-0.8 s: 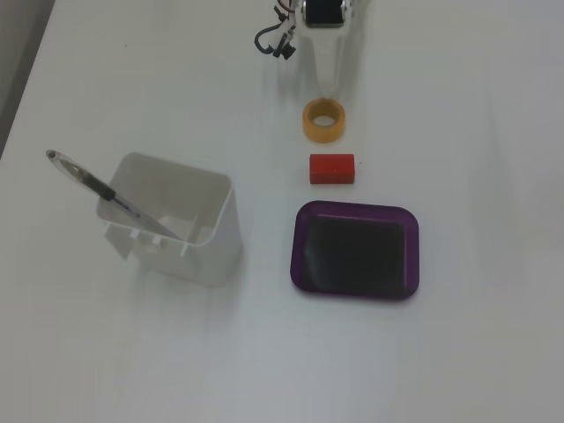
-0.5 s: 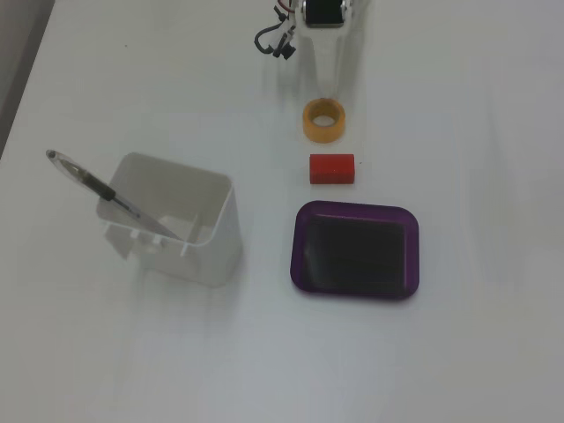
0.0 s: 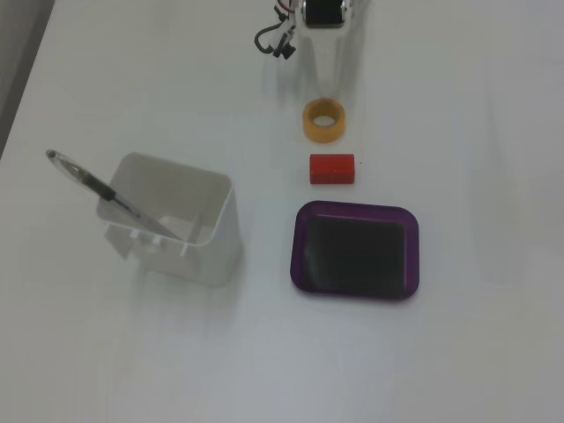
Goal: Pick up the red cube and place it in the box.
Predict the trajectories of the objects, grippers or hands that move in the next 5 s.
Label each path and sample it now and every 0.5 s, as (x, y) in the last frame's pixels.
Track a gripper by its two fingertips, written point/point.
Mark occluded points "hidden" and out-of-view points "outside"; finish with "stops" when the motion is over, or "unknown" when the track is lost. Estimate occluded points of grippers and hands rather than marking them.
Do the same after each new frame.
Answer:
red cube: (332, 169) (332, 169) (332, 169) (332, 169) (332, 169) (358, 145) (371, 181) (343, 232) (331, 238) (329, 242) (329, 246)
gripper: (327, 97)/(327, 98) (326, 77)/(326, 77) (339, 123)/(341, 136) (343, 157)/(345, 176) (326, 172)/(325, 181) (332, 153)/(333, 159) (381, 191)/(381, 194) (326, 238)/(325, 243) (327, 239)/(326, 244) (327, 215)/(324, 231) (365, 35)/(366, 41)

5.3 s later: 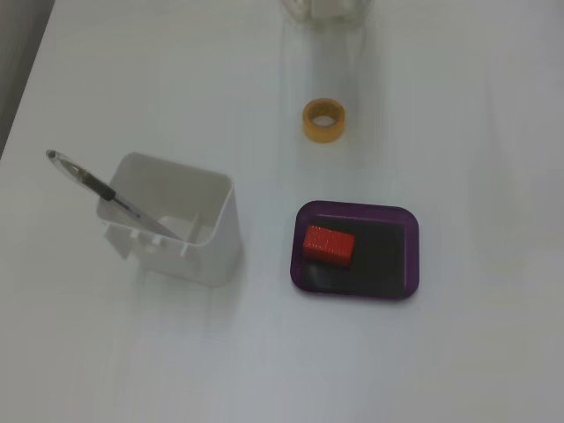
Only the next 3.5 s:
gripper: (352, 2)/(352, 9) (345, 57)/(344, 59) (341, 93)/(341, 97) stops

